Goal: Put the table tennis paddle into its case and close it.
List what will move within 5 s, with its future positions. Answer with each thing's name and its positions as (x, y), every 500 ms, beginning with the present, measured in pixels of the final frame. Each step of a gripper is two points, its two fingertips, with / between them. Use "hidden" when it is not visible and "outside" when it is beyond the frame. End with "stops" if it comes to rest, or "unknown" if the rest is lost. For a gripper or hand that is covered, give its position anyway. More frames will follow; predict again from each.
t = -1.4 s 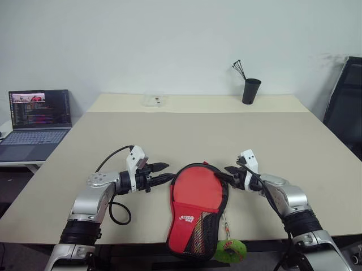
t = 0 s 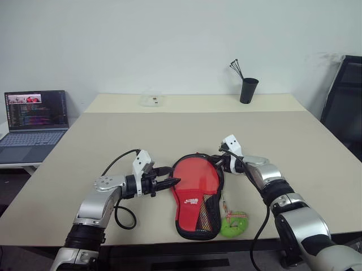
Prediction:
green plush zipper charm: (234, 224) (234, 224) (235, 225) (235, 225) (235, 225) (240, 212) (246, 206) (245, 237) (234, 263) (231, 264) (217, 258)
left gripper: (174, 169)/(181, 180) (183, 170)/(189, 182) (196, 172)/(200, 184) (203, 173)/(206, 186) (204, 173)/(207, 186) (207, 175)/(209, 187) (210, 176)/(212, 189) (212, 177)/(215, 189) (213, 177)/(216, 189) (213, 177)/(216, 189) (208, 172)/(212, 184)
right gripper: (209, 156)/(208, 159) (219, 172)/(214, 178) (232, 192)/(222, 202) (241, 207)/(228, 220) (244, 213)/(232, 223) (247, 202)/(241, 206) (252, 195)/(247, 200) (251, 226)/(246, 233) (241, 255)/(236, 262) (238, 248)/(233, 264) (238, 188)/(230, 209)

